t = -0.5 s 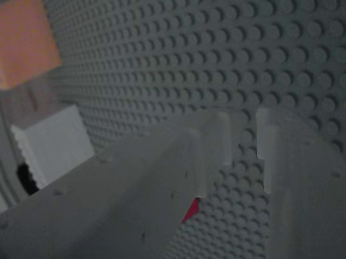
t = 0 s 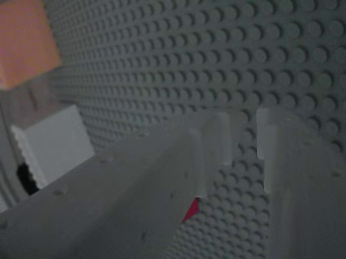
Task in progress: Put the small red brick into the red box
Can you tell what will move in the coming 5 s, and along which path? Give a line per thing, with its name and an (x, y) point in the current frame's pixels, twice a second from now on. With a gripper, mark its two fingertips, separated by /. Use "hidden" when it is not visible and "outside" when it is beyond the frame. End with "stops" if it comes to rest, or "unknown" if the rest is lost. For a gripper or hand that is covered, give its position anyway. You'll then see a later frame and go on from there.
small red brick: (182, 201) (187, 172) (192, 144) (192, 116) (204, 112) (224, 124) (231, 128) (231, 128) (277, 100) (334, 65) hidden
gripper: (241, 131)/(258, 132) (208, 129)/(258, 132) (174, 127)/(258, 132) (126, 128)/(258, 132) (137, 129)/(259, 131) (187, 129)/(259, 131) (207, 129)/(259, 131) (207, 129)/(259, 132) (193, 129)/(259, 132) (176, 129)/(258, 132) (205, 130)/(258, 132)

